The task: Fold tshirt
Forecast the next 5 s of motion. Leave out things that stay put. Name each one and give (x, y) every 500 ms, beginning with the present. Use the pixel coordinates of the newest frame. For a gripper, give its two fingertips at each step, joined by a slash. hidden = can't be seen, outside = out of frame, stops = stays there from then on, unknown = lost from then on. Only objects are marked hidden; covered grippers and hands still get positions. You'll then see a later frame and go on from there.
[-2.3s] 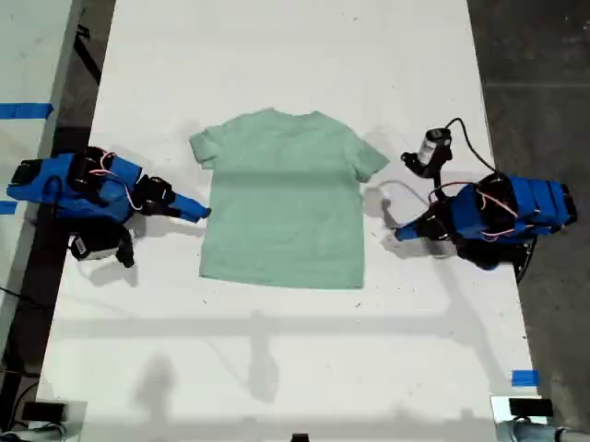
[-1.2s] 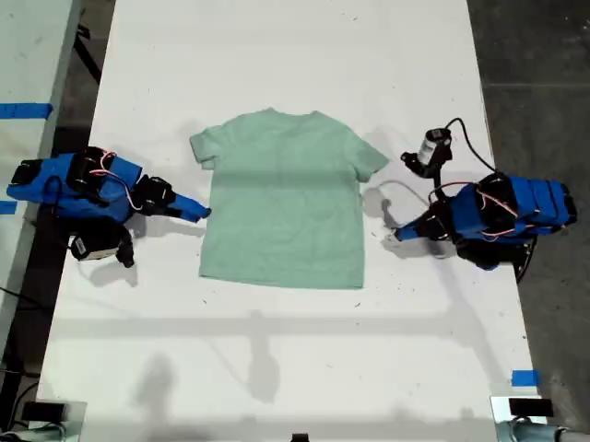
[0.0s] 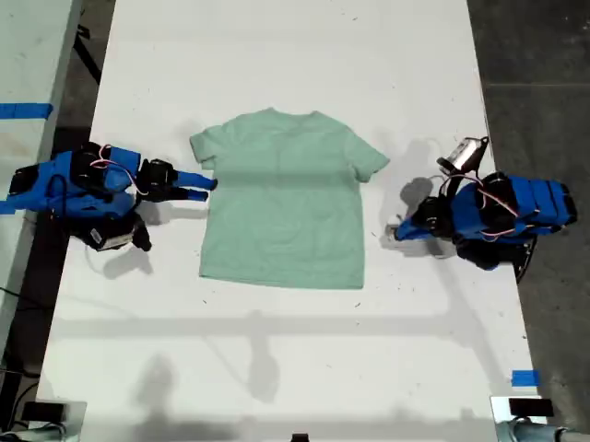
mint green t-shirt: (287, 198) (287, 198) (287, 198) (287, 198) (287, 198) (293, 196) (307, 193) stops
robot's left gripper: (205, 201)/(211, 194) (207, 191)/(207, 190) (202, 143)/(202, 143) (182, 116)/(182, 116) (189, 112)/(189, 112) (193, 116)/(193, 116) (194, 115)/(194, 115) (194, 116)/(194, 116) (195, 118)/(198, 118) (197, 109)/(203, 110) (219, 114)/(238, 117)
robot's right gripper: (402, 238)/(400, 237) (404, 207)/(403, 207) (406, 157)/(405, 157) (409, 135)/(392, 138) (400, 151)/(378, 157) (393, 156)/(374, 160) (401, 148)/(400, 149) (372, 133)/(370, 133) (324, 157)/(305, 162) (359, 149)/(334, 157) (391, 166)/(371, 172)

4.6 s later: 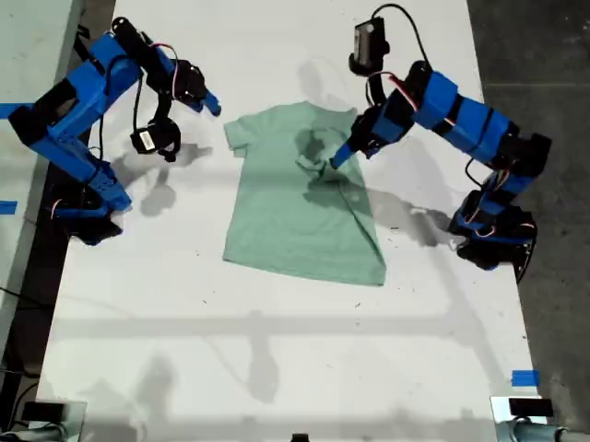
mint green t-shirt: (303, 194) (303, 194) (296, 190) (289, 185) (288, 183) (289, 185) (289, 185) (289, 185) (289, 185) (304, 185) (303, 187)
robot's left gripper: (202, 108)/(211, 109) (219, 115)/(237, 118) (223, 126)/(240, 129) (222, 110)/(223, 110) (270, 116)/(271, 116) (299, 117)/(318, 120) (259, 122)/(278, 126) (223, 182)/(242, 187) (229, 185)/(248, 190) stops
robot's right gripper: (367, 152)/(343, 159) (394, 168)/(375, 174) (401, 172)/(385, 177) (403, 172)/(389, 176) (405, 175)/(393, 178) (404, 187)/(391, 190) (406, 201)/(396, 204) (397, 210)/(378, 218) (371, 218)/(352, 226) (379, 217)/(378, 218) (347, 215)/(346, 216)

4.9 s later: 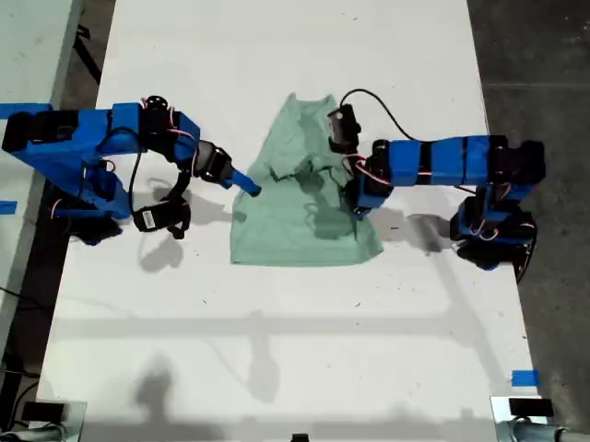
mint green t-shirt: (304, 187) (300, 187) (296, 187) (287, 188) (277, 189) (278, 188) stops
robot's left gripper: (231, 185)/(250, 191) (231, 187)/(250, 192) (218, 191)/(239, 197) (223, 205)/(244, 212) (224, 203)/(225, 203) (235, 199)/(235, 199) (253, 208)/(273, 215) (209, 180)/(232, 185) (210, 209)/(232, 213) (210, 222)/(232, 226) (214, 236)/(233, 245)
robot's right gripper: (362, 213)/(361, 213) (318, 221)/(290, 233) (354, 198)/(329, 209) (359, 201)/(335, 212) (365, 207)/(342, 219) (367, 208)/(343, 218) (368, 209)/(344, 219) (369, 208)/(347, 217) (338, 227)/(311, 237) (321, 252)/(295, 259) (315, 258)/(297, 263)

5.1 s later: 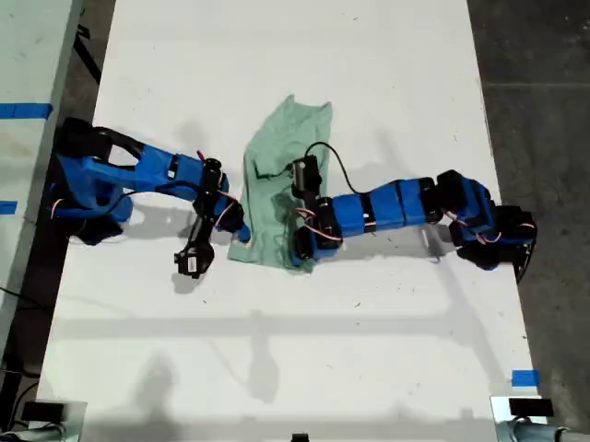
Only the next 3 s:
mint green t-shirt: (282, 186) (277, 192) (274, 200) (275, 194) (274, 173) (273, 164) (273, 164)
robot's left gripper: (219, 237)/(235, 245) (227, 249)/(228, 249) (234, 277)/(234, 277) (251, 209)/(251, 209) (245, 124)/(254, 124) (163, 22)/(176, 10) (193, 136)/(193, 136)
robot's right gripper: (313, 258)/(301, 261) (310, 258)/(309, 258) (320, 276)/(318, 277) (300, 216)/(299, 217) (305, 140)/(294, 142) (385, 56)/(370, 52) (402, 169)/(400, 169)

